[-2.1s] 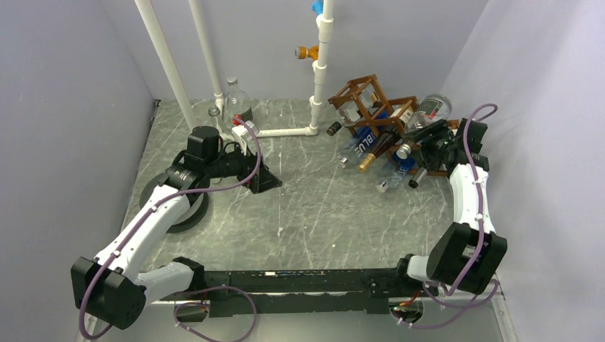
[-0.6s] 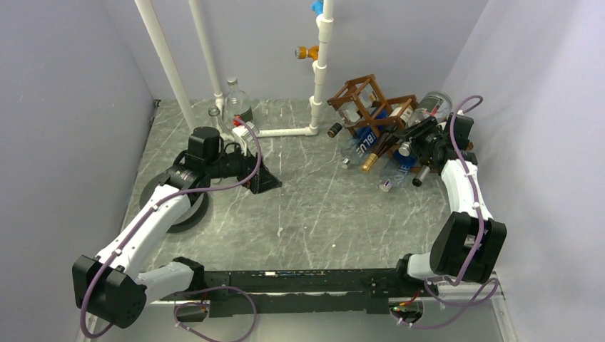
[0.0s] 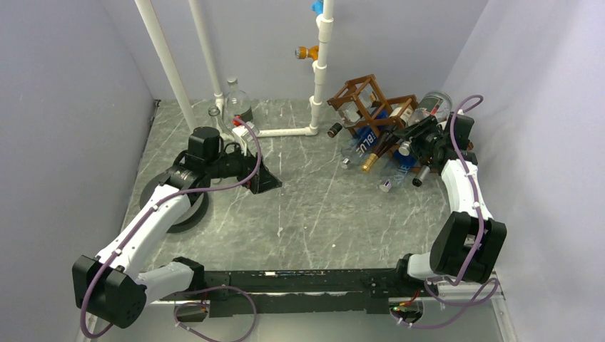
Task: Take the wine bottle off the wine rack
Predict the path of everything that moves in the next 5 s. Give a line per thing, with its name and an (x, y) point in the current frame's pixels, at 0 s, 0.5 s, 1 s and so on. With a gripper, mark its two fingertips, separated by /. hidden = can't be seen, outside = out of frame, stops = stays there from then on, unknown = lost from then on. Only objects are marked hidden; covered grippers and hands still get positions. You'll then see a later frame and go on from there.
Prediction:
clear glass bottle with dark label: (426, 114) (426, 116) (428, 115) (431, 110) (435, 106) (420, 102) (399, 99) (378, 96) (352, 113) (332, 136) (314, 159)
robot's left gripper: (268, 170)/(281, 183) (268, 170)/(281, 183) (268, 171)/(281, 183) (268, 171)/(281, 184) (268, 171)/(281, 184) (269, 172)/(281, 184) (269, 170)/(282, 183) (270, 171)/(282, 183) (270, 173)/(283, 184) (266, 173)/(280, 186) (270, 177)/(284, 196)
robot's right gripper: (394, 132)/(399, 142) (396, 137)/(399, 144) (396, 139)/(400, 146) (402, 135)/(405, 143) (406, 126)/(408, 134) (401, 124)/(403, 132) (385, 123)/(388, 130) (361, 124)/(365, 130) (333, 141)/(337, 145) (323, 171)/(328, 173) (323, 195)/(329, 195)

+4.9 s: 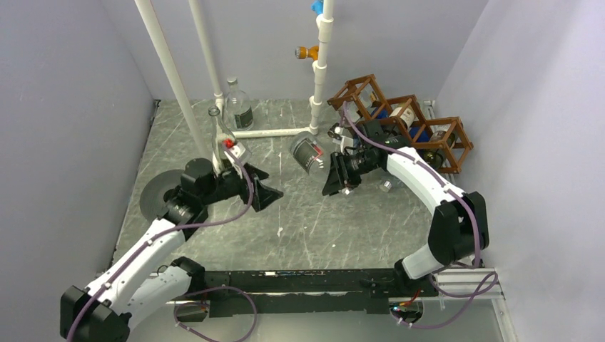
clear glass bottle with dark label: (314, 158) (313, 171) (313, 185) (312, 197) (316, 199) (318, 200) (317, 200) (321, 206) (325, 212) stops
robot's left gripper: (268, 176)/(282, 193) (282, 185)/(294, 213) (285, 185)/(296, 213) (293, 190)/(301, 218) (298, 186)/(307, 213) (279, 183)/(295, 205) (279, 186)/(293, 198) (281, 192)/(294, 201) (282, 193)/(295, 201) (280, 185)/(294, 202) (282, 192)/(297, 212)
robot's right gripper: (322, 193)/(328, 193) (329, 204)/(335, 202) (335, 211)/(341, 207) (341, 217)/(345, 211) (345, 216)/(350, 210) (348, 216)/(352, 209) (347, 215)/(351, 208) (347, 216)/(351, 208) (342, 215)/(347, 205) (338, 214)/(343, 200) (359, 234)/(365, 213)

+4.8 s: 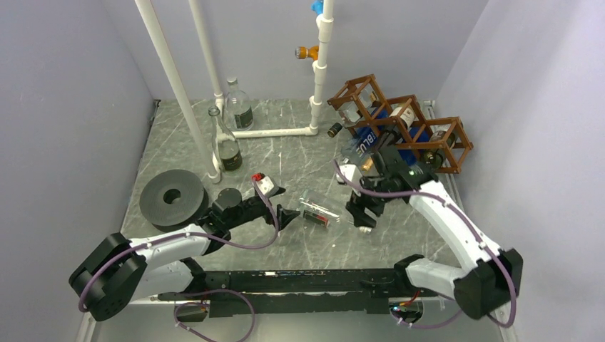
clear glass bottle with dark label: (326, 214) (326, 214) (326, 212) (328, 203) (324, 197) (318, 193) (313, 192) stops
robot's left gripper: (285, 190)/(299, 212) (282, 190)/(298, 211) (284, 188)/(299, 212) (280, 185)/(296, 209) (281, 188)/(297, 211) (280, 187)/(296, 210) (276, 183)/(294, 206) (280, 179)/(297, 201) (284, 174)/(301, 191) (282, 176)/(300, 189) (286, 173)/(308, 183)
robot's right gripper: (354, 225)/(359, 205) (362, 235)/(369, 214) (361, 232)/(363, 223) (365, 213)/(366, 204) (355, 195)/(355, 186) (335, 190)/(334, 180) (321, 193)/(321, 174) (335, 188)/(336, 164) (355, 189)/(361, 166) (365, 190)/(373, 167) (367, 194)/(376, 170)

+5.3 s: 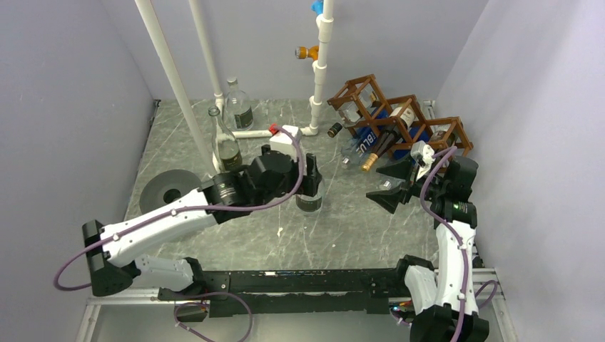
clear glass bottle with dark label: (309, 191) (309, 191) (309, 191) (309, 191) (309, 191) (295, 181) (277, 150) (274, 128) (272, 120) (271, 112) (268, 107)
robot's left gripper: (291, 169)/(320, 176) (297, 171)/(325, 178) (303, 173)/(329, 181) (302, 169)/(324, 175) (307, 169)/(318, 171) (293, 158)/(303, 161) (271, 128)/(281, 129) (268, 106)/(278, 106) (266, 91)/(276, 92) (263, 82)/(273, 82) (262, 83)/(271, 83)

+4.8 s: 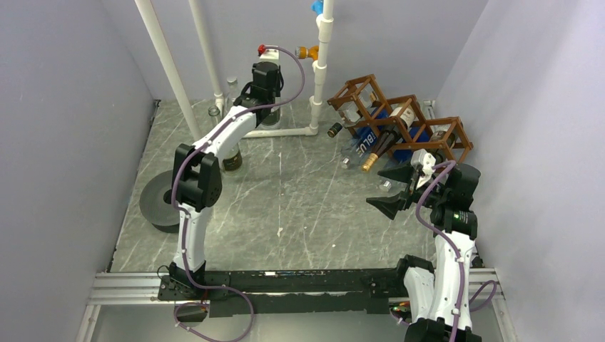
robot's left gripper: (263, 82)/(272, 82) (260, 84)/(269, 84) (259, 86)/(268, 86) (254, 76)/(270, 75) (253, 66)/(277, 66) (274, 79)/(296, 82) (284, 127)/(303, 136) (289, 154)/(306, 168) (286, 151)/(305, 169) (281, 147)/(302, 165) (278, 146)/(299, 164)
robot's right gripper: (367, 198)/(378, 172) (367, 198)/(378, 172) (367, 198)/(378, 172) (367, 198)/(378, 172) (367, 199)/(378, 173) (367, 200)/(379, 174) (370, 199)/(382, 176) (380, 191)/(392, 169) (389, 173)/(406, 154) (392, 162)/(413, 150) (396, 162)/(419, 159)

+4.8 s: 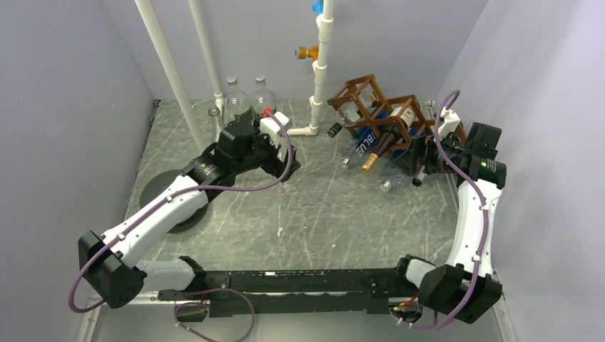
robot's right gripper: (394, 161)/(417, 155) (401, 162)/(425, 164) (408, 165)/(433, 175) (412, 167)/(430, 180) (415, 164)/(427, 175) (415, 162)/(425, 172) (413, 163)/(421, 172) (414, 164)/(419, 171) (412, 166)/(417, 173) (410, 171)/(415, 178) (410, 173)/(414, 180)

